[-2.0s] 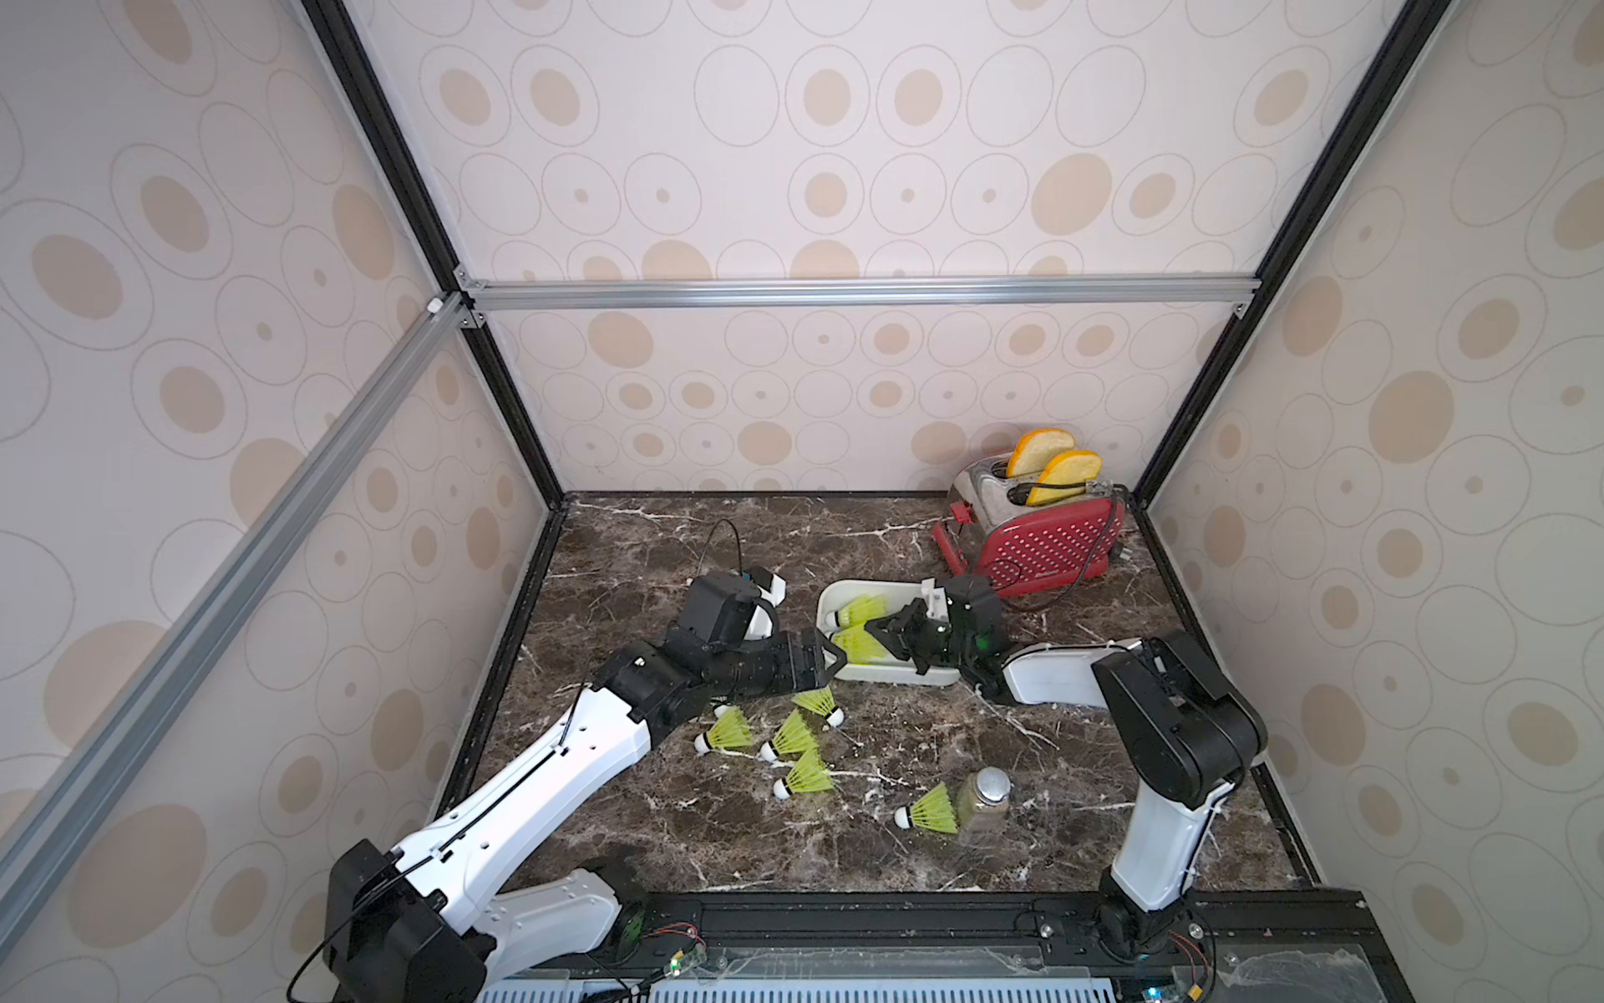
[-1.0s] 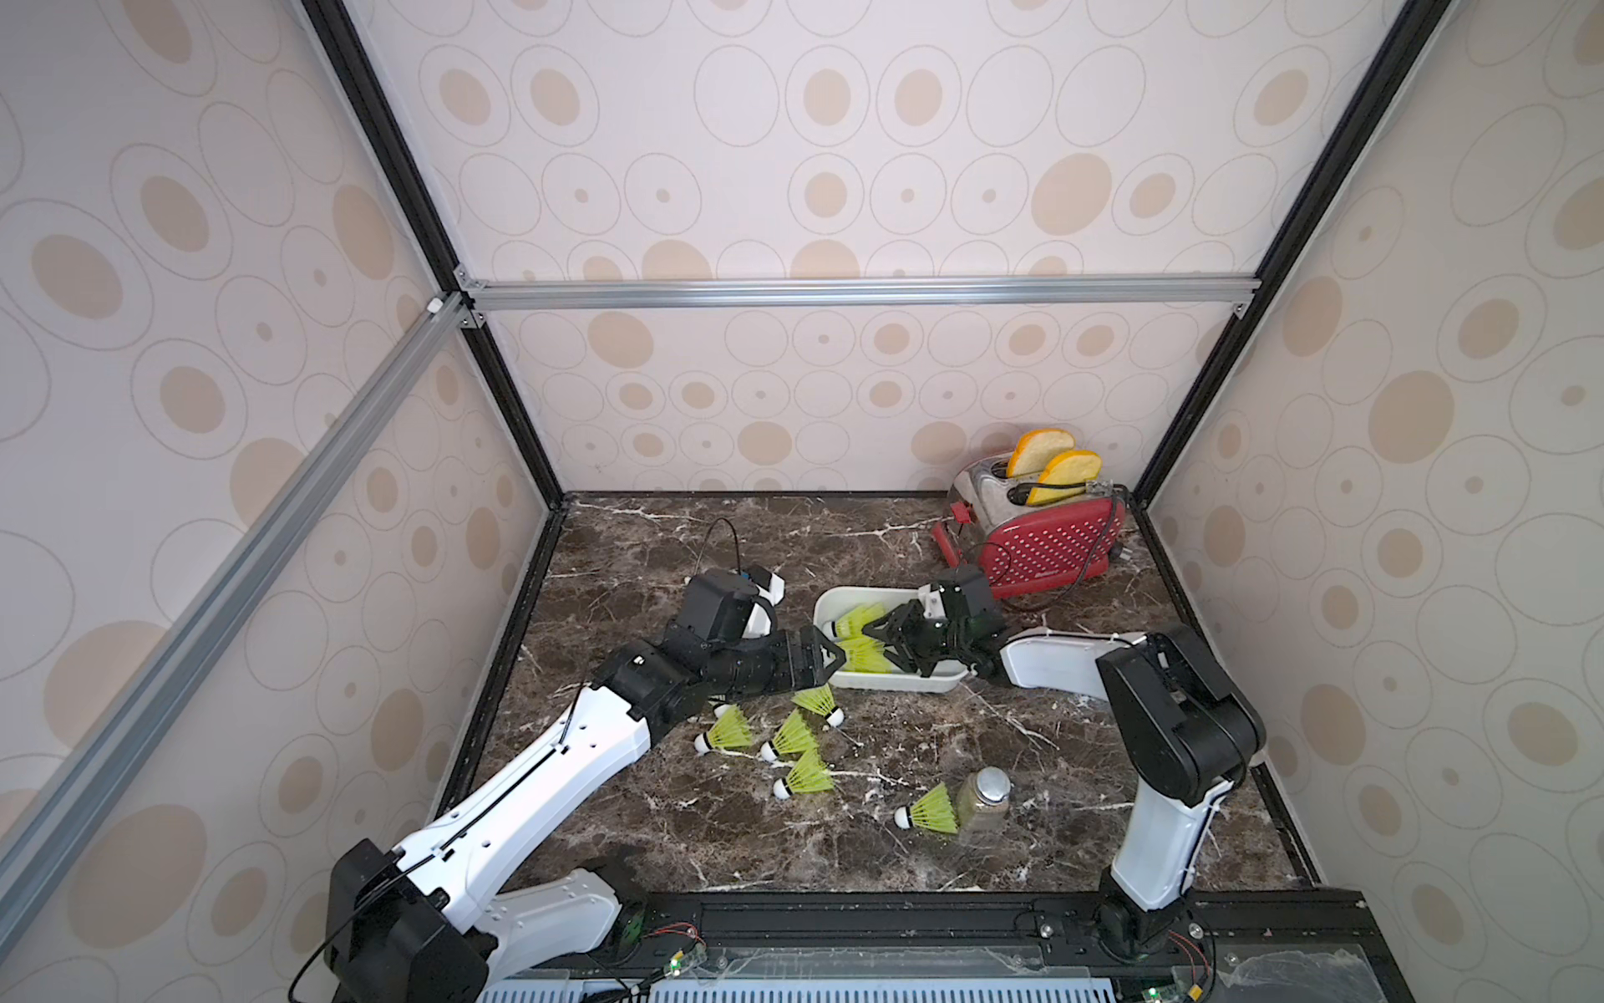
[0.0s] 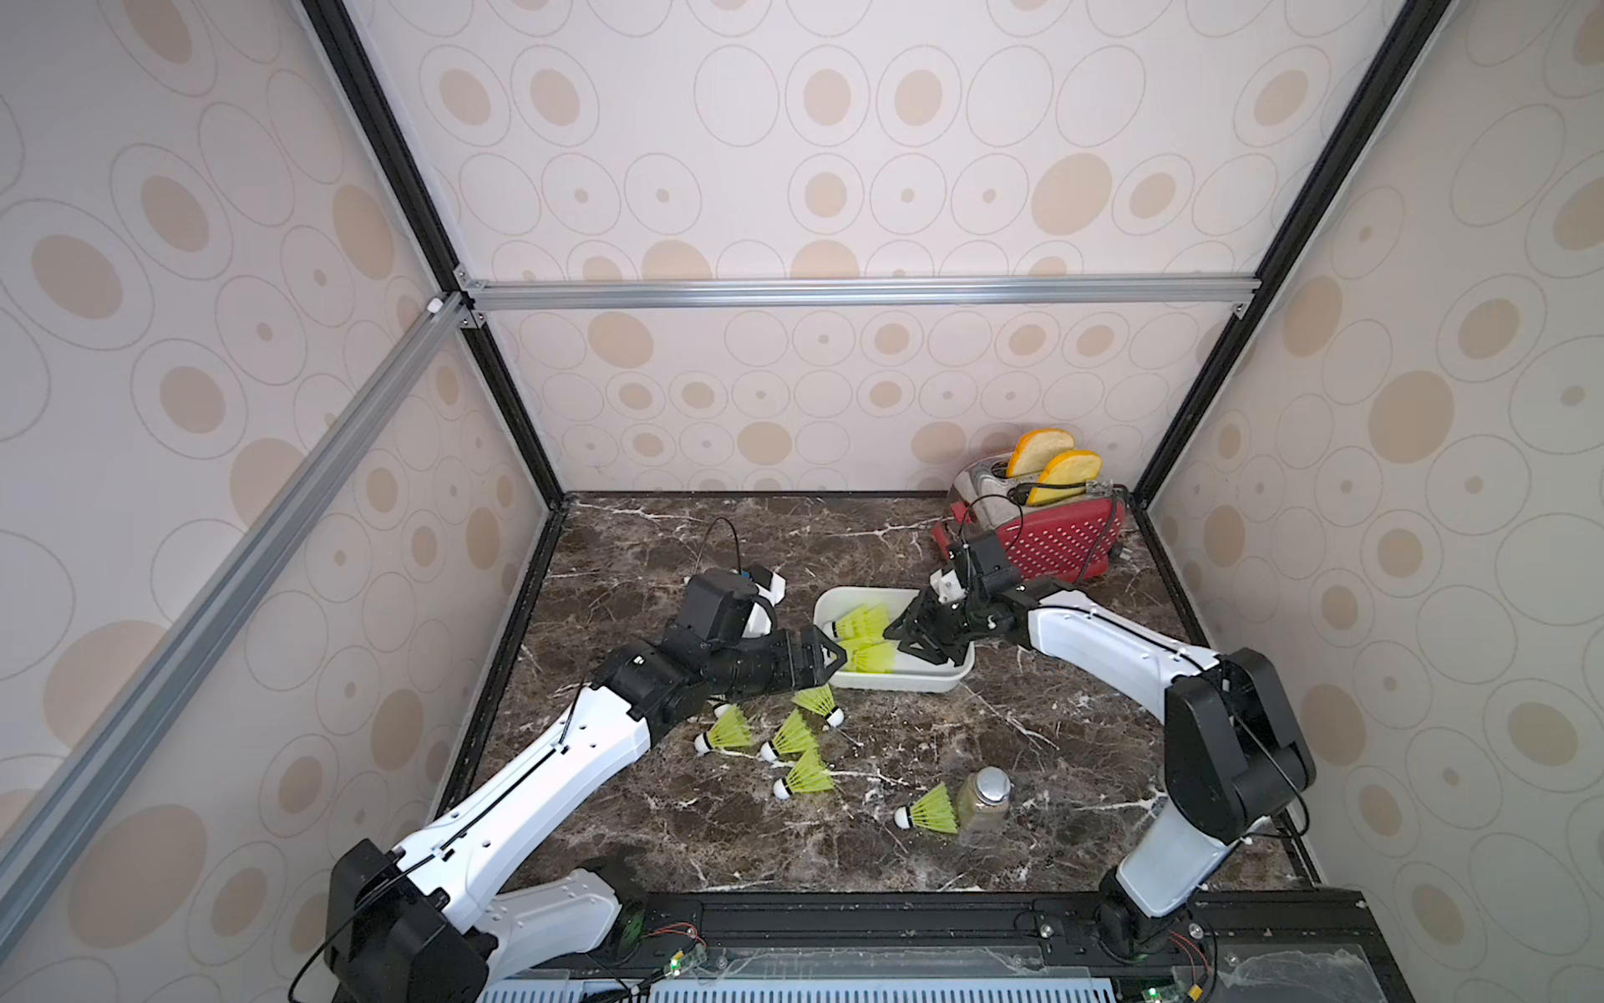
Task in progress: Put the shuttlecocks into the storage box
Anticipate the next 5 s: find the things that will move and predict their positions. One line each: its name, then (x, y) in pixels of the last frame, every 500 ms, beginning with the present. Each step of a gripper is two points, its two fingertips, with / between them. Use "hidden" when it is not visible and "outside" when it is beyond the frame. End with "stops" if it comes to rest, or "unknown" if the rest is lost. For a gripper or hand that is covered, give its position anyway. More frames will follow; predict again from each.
yellow shuttlecock: (930, 810) (930, 810) (930, 810) (930, 810) (926, 810) (914, 816) (923, 773) (952, 664) (931, 622) (922, 615) (901, 617)
robot's left gripper: (797, 669)/(843, 656) (796, 696)/(841, 688) (787, 730)/(831, 726) (781, 752)/(824, 748) (785, 755)/(828, 751) (788, 754)/(830, 750) (789, 750)/(831, 745) (809, 694)/(852, 684) (816, 655)/(858, 636) stops
robot's right gripper: (886, 633)/(898, 647) (917, 689)/(937, 694) (920, 766)/(944, 764) (930, 793)/(958, 789) (918, 800)/(946, 799) (912, 798)/(918, 799) (909, 755)/(909, 755) (953, 640)/(953, 640) (928, 609)/(928, 609) (919, 605)/(919, 605) (907, 609)/(907, 609)

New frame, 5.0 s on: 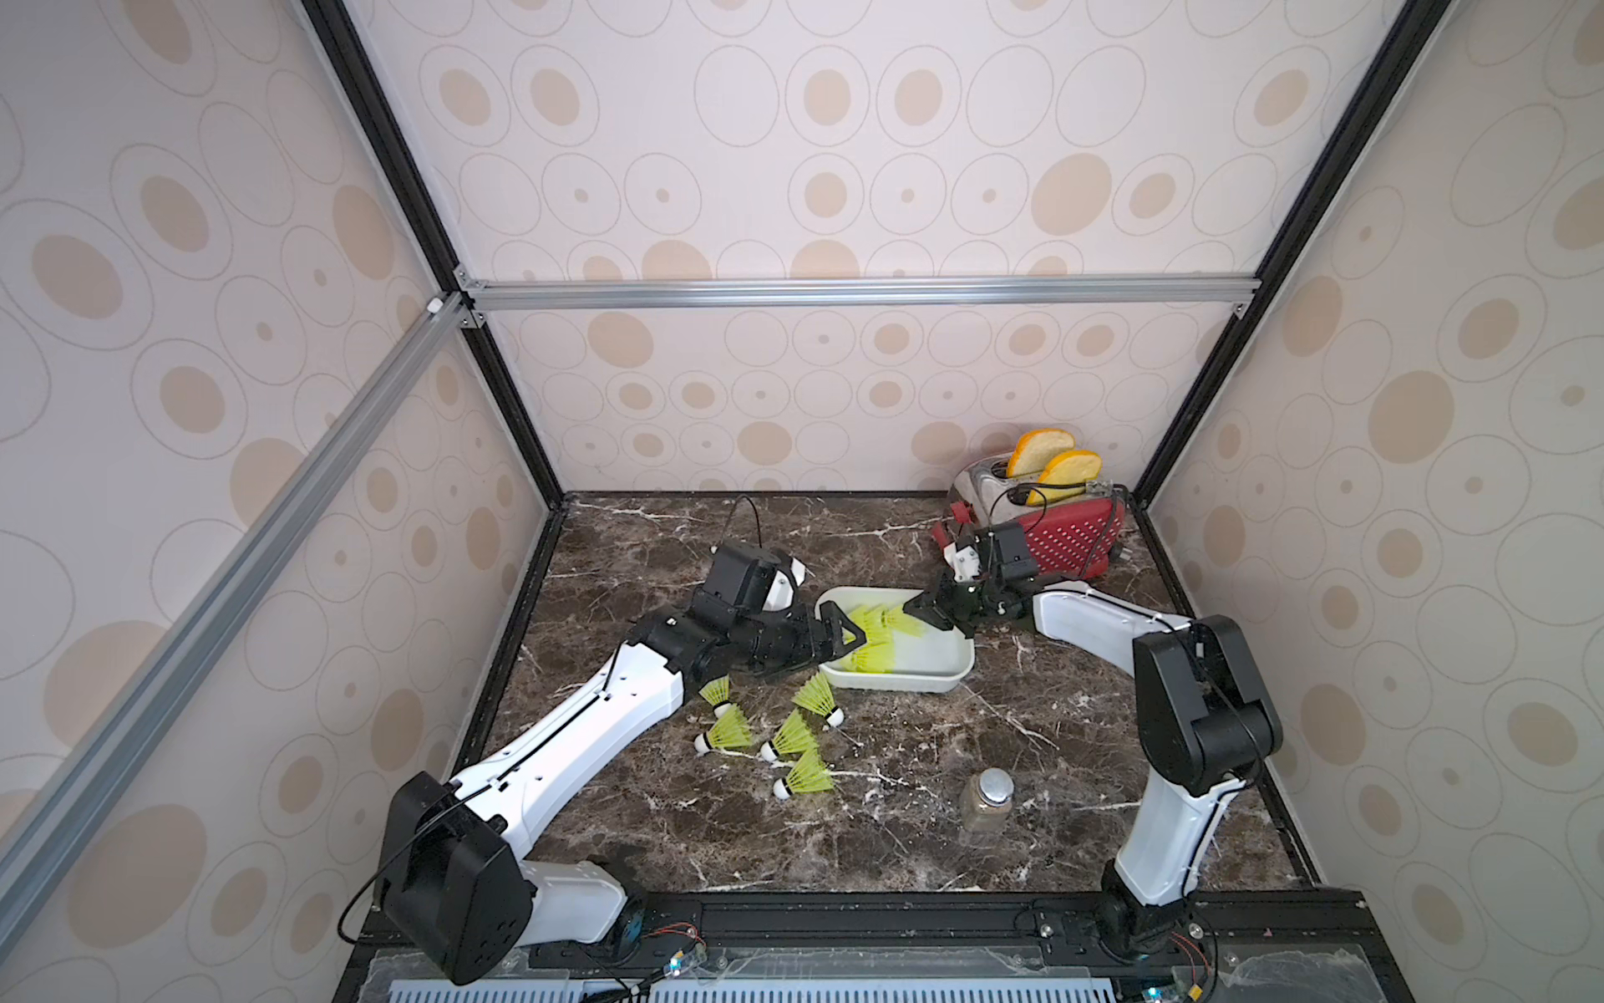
robot's left gripper: (819, 656)/(861, 637) (819, 656)/(861, 637) (818, 656)/(861, 637) (818, 656)/(861, 637) (818, 656)/(861, 637) (818, 656)/(861, 637) (812, 658)/(856, 641) (761, 705)/(810, 694) (710, 781)/(762, 772) (698, 801)/(751, 792) (699, 802)/(751, 794)
robot's right gripper: (907, 609)/(907, 609) (895, 609)/(895, 609) (891, 614)/(891, 614) (886, 613)/(886, 613) (880, 610)/(886, 619) (888, 605)/(911, 628) (914, 594)/(943, 615) (874, 668)/(904, 673) (815, 751)/(845, 751) (802, 764)/(826, 765) (803, 771)/(810, 772)

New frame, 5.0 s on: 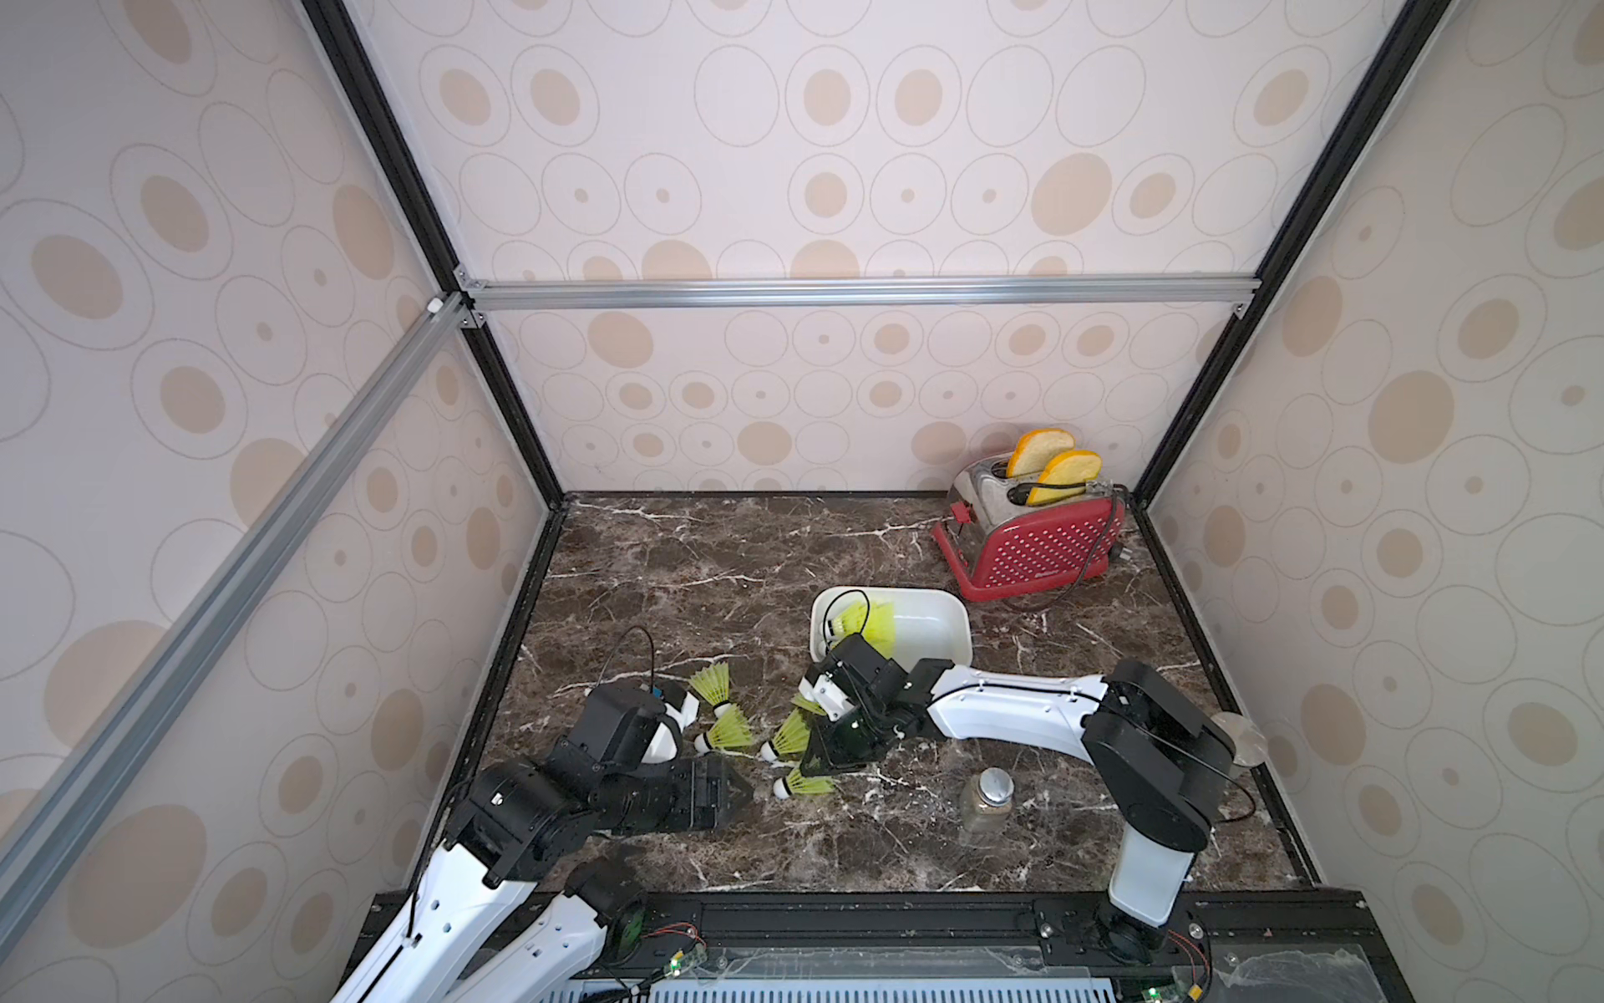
yellow shuttlecock: (805, 780) (815, 772) (862, 714) (923, 649) (936, 636) (940, 625) (926, 643) (908, 651) (894, 650) (886, 653) (881, 654)
robot's left gripper: (699, 801)/(751, 793) (717, 796)/(767, 786) (752, 757)/(798, 743) (793, 696)/(836, 680) (812, 663)/(855, 646) (816, 657)/(859, 639) (815, 656)/(858, 638) (812, 657)/(856, 639) (816, 665)/(860, 649) stops
robot's right gripper: (803, 771)/(810, 772) (812, 765)/(812, 765) (857, 708)/(857, 708) (916, 641)/(916, 641) (933, 624)/(933, 624) (929, 616)/(929, 616) (918, 631)/(918, 631) (901, 644)/(901, 644) (889, 636)/(889, 636) (882, 641)/(882, 641) (879, 644)/(879, 644)

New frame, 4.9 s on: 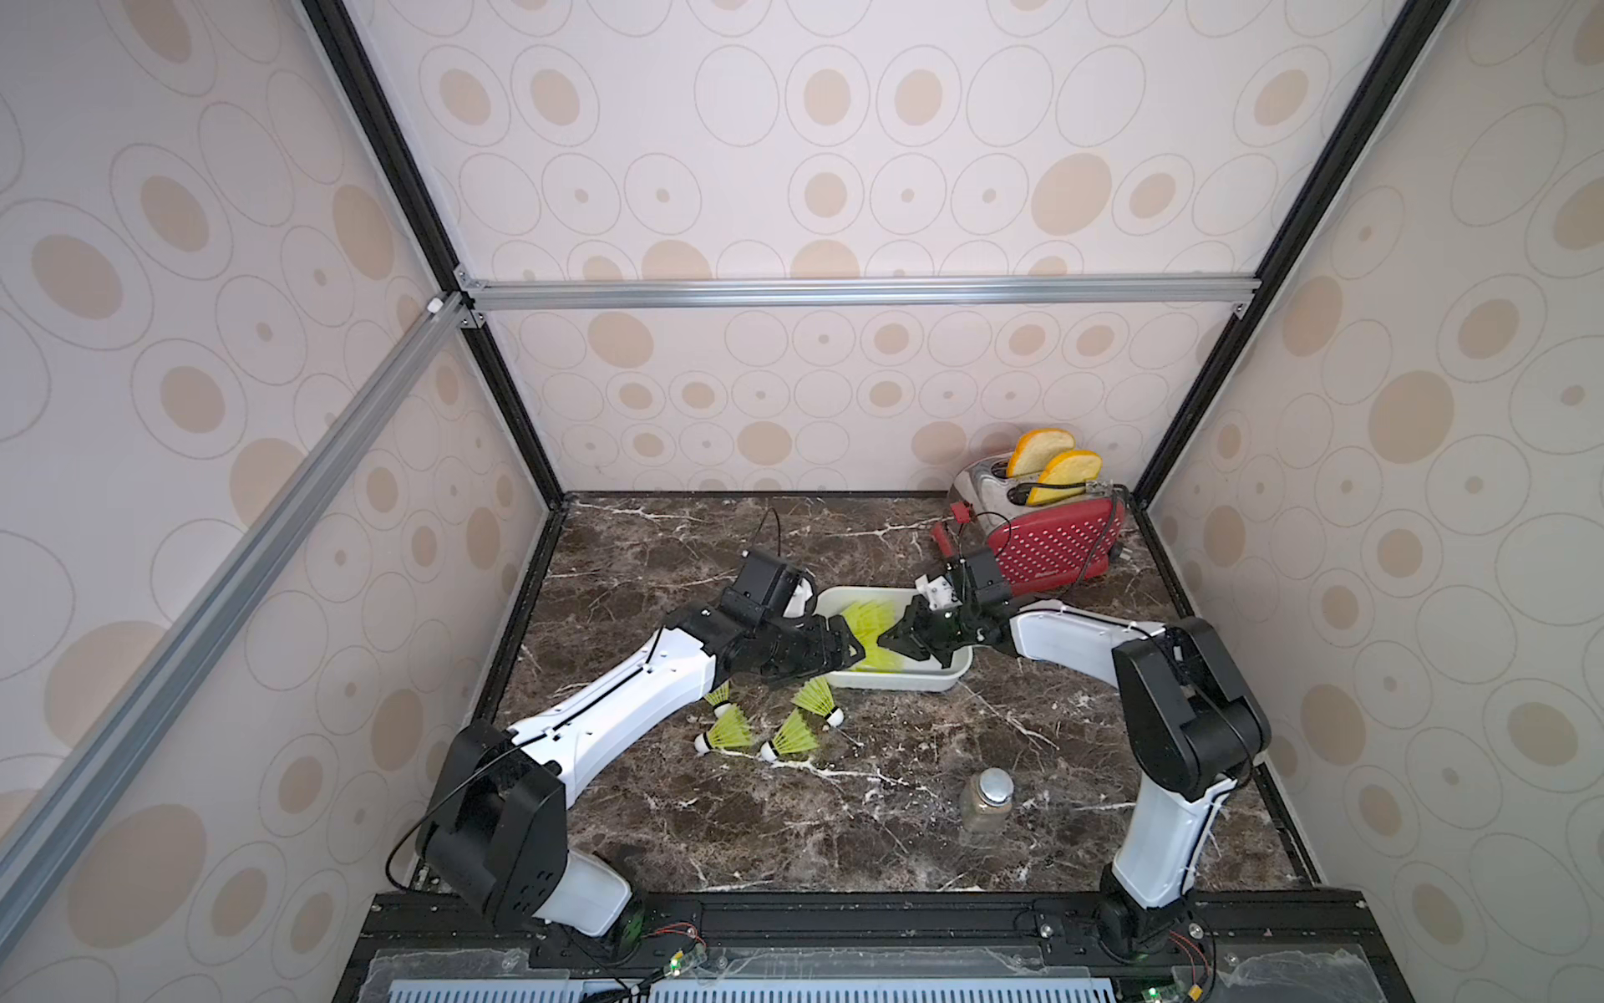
yellow shuttlecock: (789, 740) (789, 740) (789, 740) (789, 740) (789, 740) (789, 740) (789, 740) (790, 742) (798, 734) (832, 687) (926, 631)
robot's left gripper: (820, 670)/(863, 654) (820, 670)/(863, 654) (818, 670)/(863, 655) (818, 670)/(862, 655) (799, 680)/(844, 666) (741, 744)/(790, 734) (710, 796)/(760, 786) (705, 801)/(756, 792) (708, 798)/(760, 788) (739, 745)/(790, 735) (781, 695)/(829, 685)
robot's right gripper: (880, 643)/(880, 643) (876, 644)/(881, 650) (874, 641)/(893, 662) (882, 630)/(902, 650) (884, 642)/(905, 654) (818, 712)/(839, 714) (800, 725)/(821, 727) (788, 734)/(798, 735) (792, 730)/(792, 730) (833, 676)/(833, 676) (924, 622)/(924, 622)

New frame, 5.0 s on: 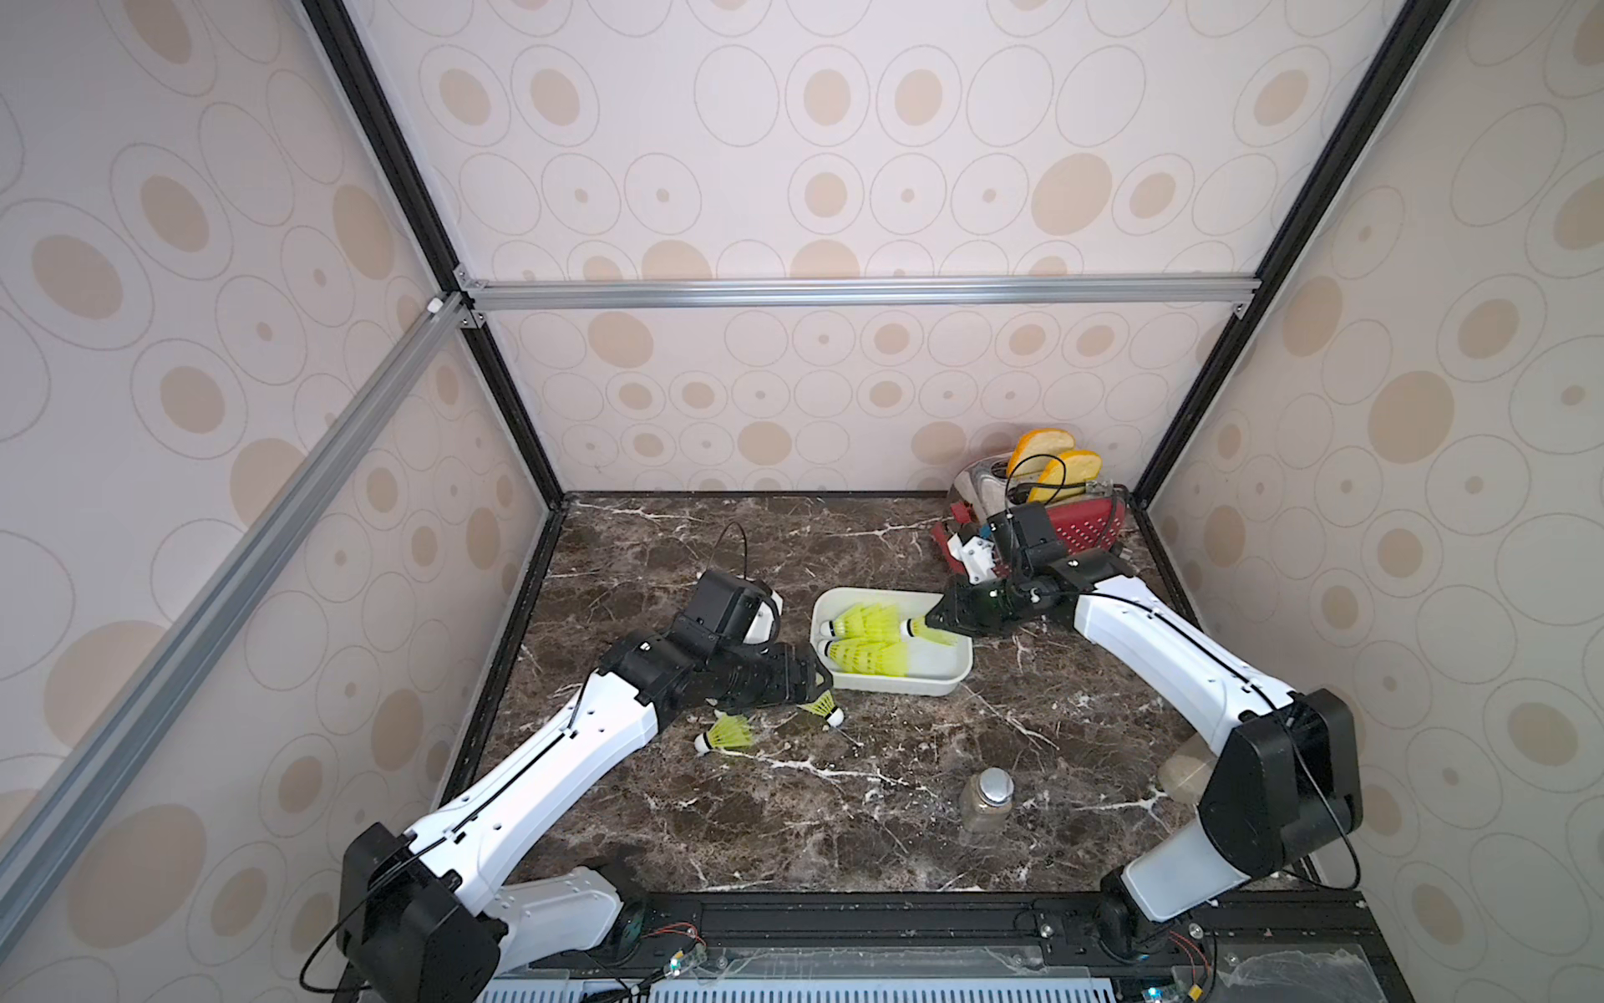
yellow shuttlecock: (932, 627) (941, 629) (923, 620) (901, 615) (889, 617) (885, 617) (887, 619) (890, 622) (894, 622) (895, 622) hidden
robot's left gripper: (783, 693)/(831, 682) (811, 664)/(856, 652) (817, 656)/(862, 644) (817, 657)/(862, 645) (817, 657)/(862, 645) (817, 656)/(862, 644) (816, 657)/(861, 645) (815, 659)/(859, 647) (804, 669)/(849, 658) (774, 701)/(818, 688) (717, 737)/(765, 723)
robot's right gripper: (927, 621)/(927, 621) (936, 629)/(936, 629) (918, 615)/(918, 615) (899, 604)/(899, 604) (891, 610)/(891, 610) (883, 604)/(894, 615) (885, 607)/(901, 620) (892, 599)/(909, 612) (908, 588)/(926, 599) (892, 628)/(912, 632) (817, 680)/(837, 672)

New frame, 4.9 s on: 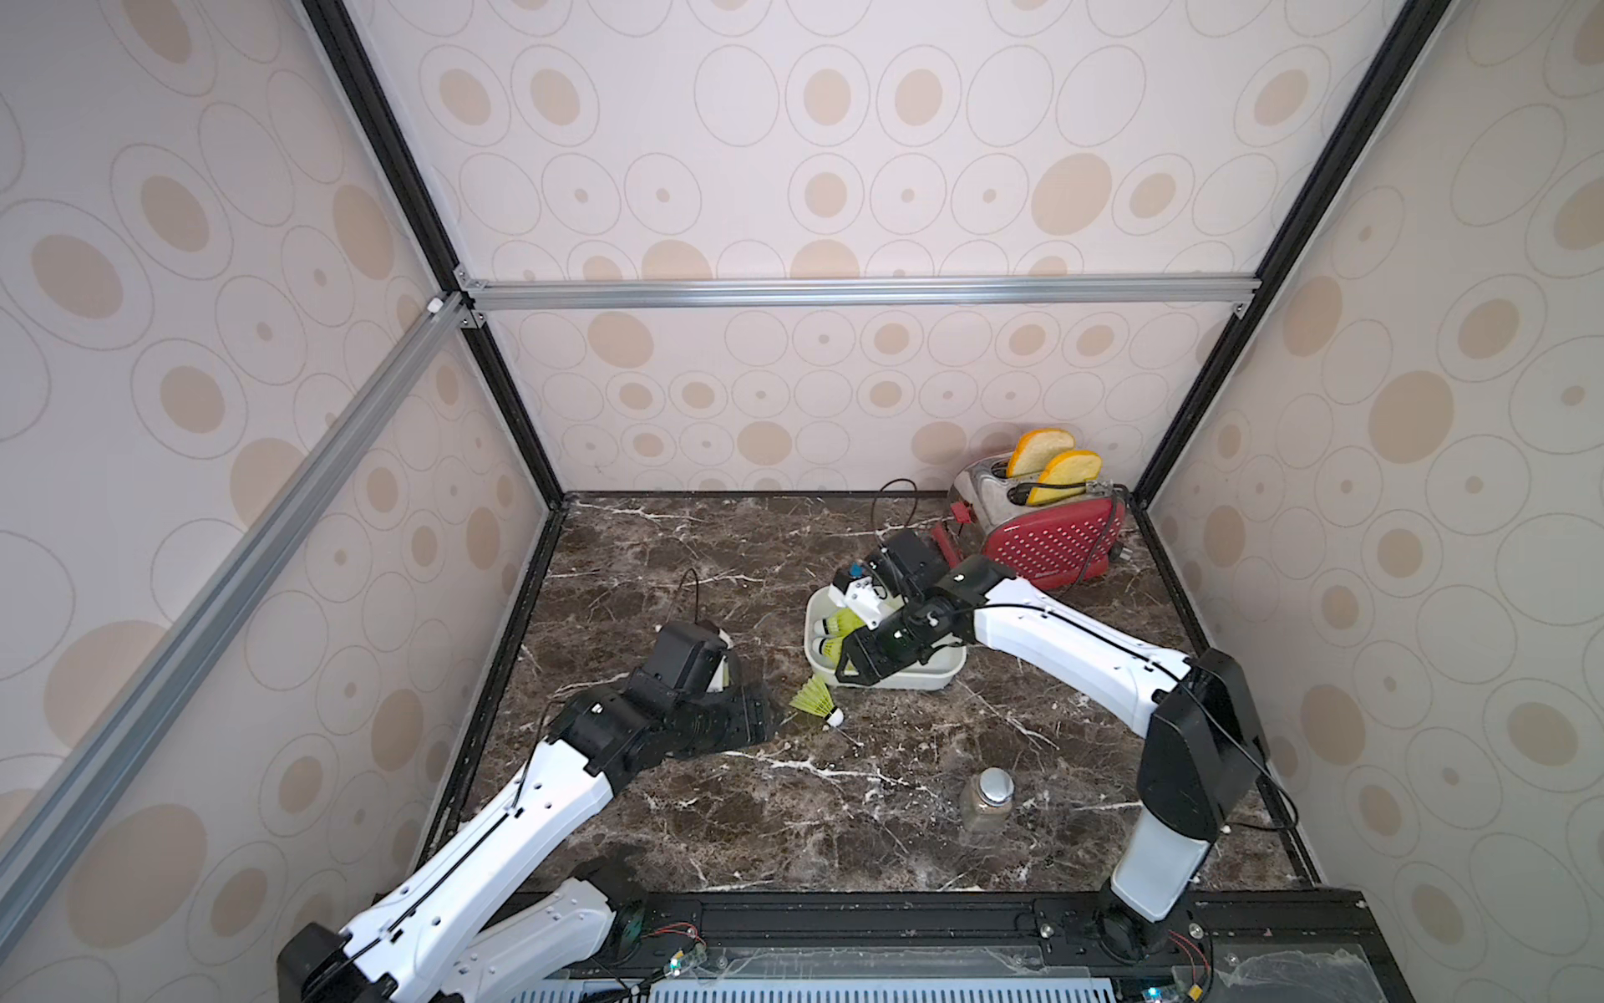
yellow shuttlecock: hidden (727, 732) (727, 732) (738, 721) (751, 710) (795, 679) (892, 635) (940, 645) (931, 650) (914, 646) (900, 646)
robot's left gripper: (737, 726)/(783, 713) (667, 783)/(718, 768) (642, 819)/(695, 805) (644, 820)/(697, 806) (650, 815)/(702, 801) (702, 753)/(751, 741) (766, 689)/(811, 679) (811, 665)/(854, 656) (818, 661)/(859, 651) (818, 660)/(860, 650) (832, 667)/(873, 657)
robot's right gripper: (841, 675)/(861, 670) (759, 725)/(780, 717) (727, 724)/(747, 720) (724, 730)/(735, 729) (741, 731)/(741, 731) (794, 681)/(794, 681) (901, 625)/(901, 625) (940, 646)/(940, 646) (931, 650)/(931, 650) (910, 637)/(910, 637) (898, 638)/(898, 638)

